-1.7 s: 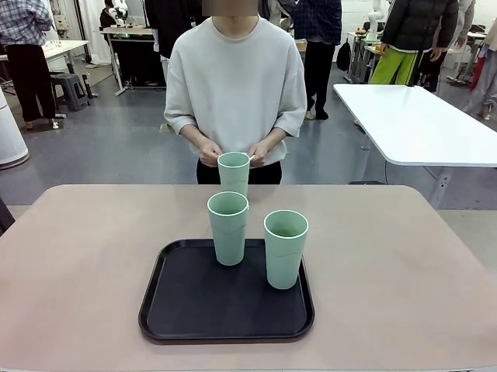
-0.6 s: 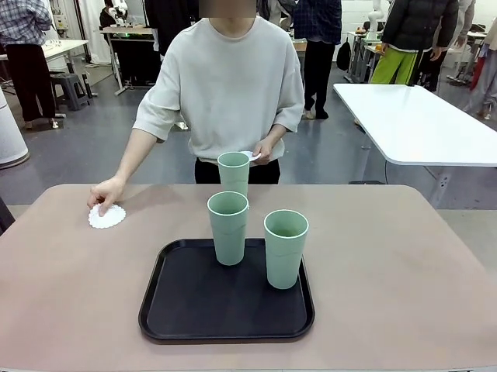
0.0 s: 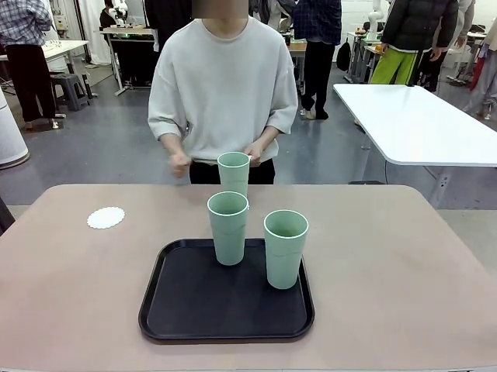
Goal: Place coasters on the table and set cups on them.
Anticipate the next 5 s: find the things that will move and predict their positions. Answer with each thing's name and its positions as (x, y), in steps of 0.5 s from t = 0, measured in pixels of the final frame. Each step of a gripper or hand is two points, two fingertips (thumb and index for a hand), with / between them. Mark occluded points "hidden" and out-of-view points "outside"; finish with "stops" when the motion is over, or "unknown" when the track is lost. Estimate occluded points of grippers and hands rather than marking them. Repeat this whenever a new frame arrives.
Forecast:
white scalloped coaster: (237, 158) (233, 160) (230, 161) (228, 162) hidden hidden hidden hidden hidden hidden hidden
hand on the left: (187, 163)/(183, 172) (198, 163)/(196, 171) (209, 164)/(209, 170) (217, 163)/(218, 168) (223, 159)/(223, 165) (227, 157)/(225, 164) stops
hand on the right: (242, 155)/(242, 162) (238, 155)/(238, 163) (233, 156)/(233, 163) (232, 156)/(232, 164) (237, 156)/(238, 164) (241, 157)/(243, 164) stops
robot's left gripper: outside outside (42, 176)/(41, 173) (104, 195)/(111, 176) (133, 205)/(143, 182) (133, 204)/(144, 181) (178, 195)/(180, 174) (187, 218)/(193, 193) (176, 214)/(184, 189) (176, 215)/(184, 190) (179, 229)/(189, 204)

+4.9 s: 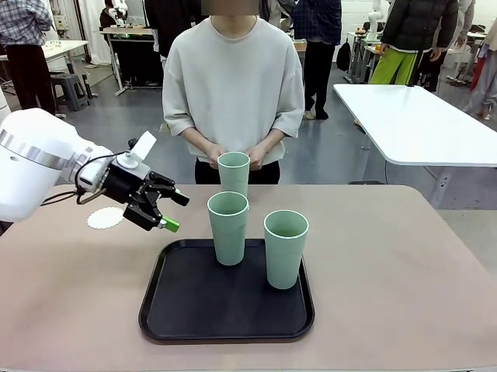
green plastic cup: (228, 228) (228, 228) (228, 228) (228, 228) (228, 228) (228, 228) (228, 228) (228, 228) (228, 228) (229, 226) (211, 204)
robot's left gripper: (177, 225)/(187, 200) (185, 237)/(194, 211) (195, 234)/(202, 212) (204, 239)/(213, 218) (208, 242)/(217, 220) (210, 245)/(220, 221) (213, 248)/(223, 224) (222, 249)/(232, 225) (232, 249)/(240, 230) (232, 250)/(241, 229) (223, 231)/(233, 211)

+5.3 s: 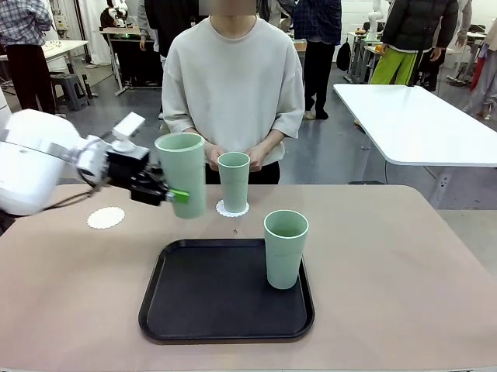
green plastic cup: (184, 174) (157, 169) (118, 163) (79, 167) (77, 171) (86, 171) (88, 171) (90, 172) (93, 177) (96, 181) (97, 188)
robot's left gripper: (188, 197)/(198, 178) (150, 192)/(160, 174) (135, 183)/(145, 167) (76, 190)/(88, 175) (83, 192)/(89, 176) (99, 189)/(101, 174) (99, 189)/(101, 175) (99, 190)/(101, 176) (101, 195)/(103, 182) (104, 199)/(107, 185) (104, 207)/(108, 192)

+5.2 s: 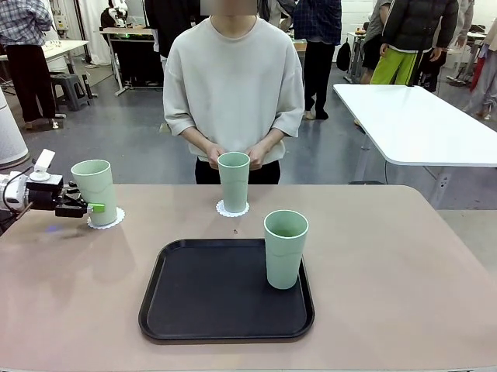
robot's left gripper: (103, 209)/(107, 194) (104, 209)/(108, 194) (102, 211)/(107, 194) (101, 212)/(107, 195) (98, 214)/(105, 196) (89, 217)/(96, 200) (78, 217)/(84, 200) (46, 212)/(55, 193) (43, 185)/(50, 157) (50, 181)/(44, 155) (62, 167)/(55, 148)

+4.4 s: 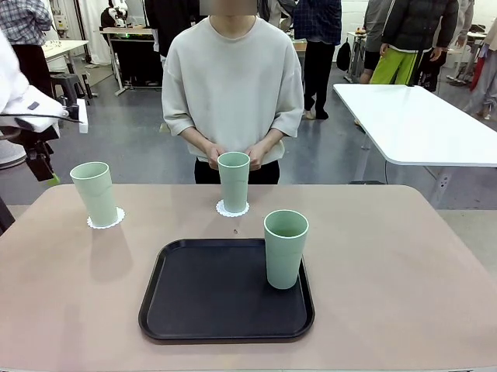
white scalloped coaster: hidden hidden hidden hidden hidden hidden hidden hidden hidden (357, 198) (377, 213)
hand on the right: (242, 157)/(243, 164) (242, 157)/(243, 164) (242, 157)/(243, 164) (242, 157)/(243, 164) (242, 157)/(243, 164) (243, 157)/(244, 164) (244, 157)/(245, 164) (244, 157)/(245, 165) (283, 169)/(287, 174) (349, 191)/(357, 187) (380, 213)/(388, 204)
robot's left gripper: (53, 182)/(48, 155) (60, 168)/(54, 148) (60, 168)/(54, 148) (59, 168)/(54, 148) (52, 207)/(37, 198) outside outside outside stops

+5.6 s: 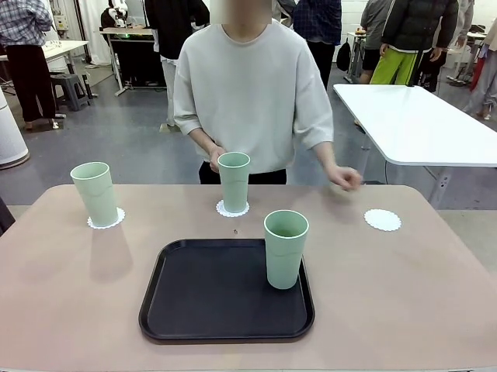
hand on the left: (227, 157)/(221, 170) (228, 153)/(223, 172) (225, 155)/(222, 172) (224, 156)/(221, 171) (225, 156)/(223, 172) (212, 169)/(210, 182) (195, 185)/(193, 196) (188, 192)/(186, 201) stops
hand on the right: (349, 188)/(358, 187) (251, 159)/(250, 169) (215, 152)/(221, 163) (210, 151)/(219, 163) (214, 151)/(221, 163) (238, 166)/(243, 177) (267, 184)/(270, 194) (278, 192)/(280, 201) stops
robot's right gripper: outside (481, 233)/(466, 232) (416, 204)/(405, 221) (406, 195)/(395, 214) (381, 187)/(378, 211) (339, 205)/(345, 232) (344, 216)/(353, 244) (341, 217)/(351, 246) (334, 233)/(345, 262) (317, 235)/(326, 259) (306, 241)/(315, 264)

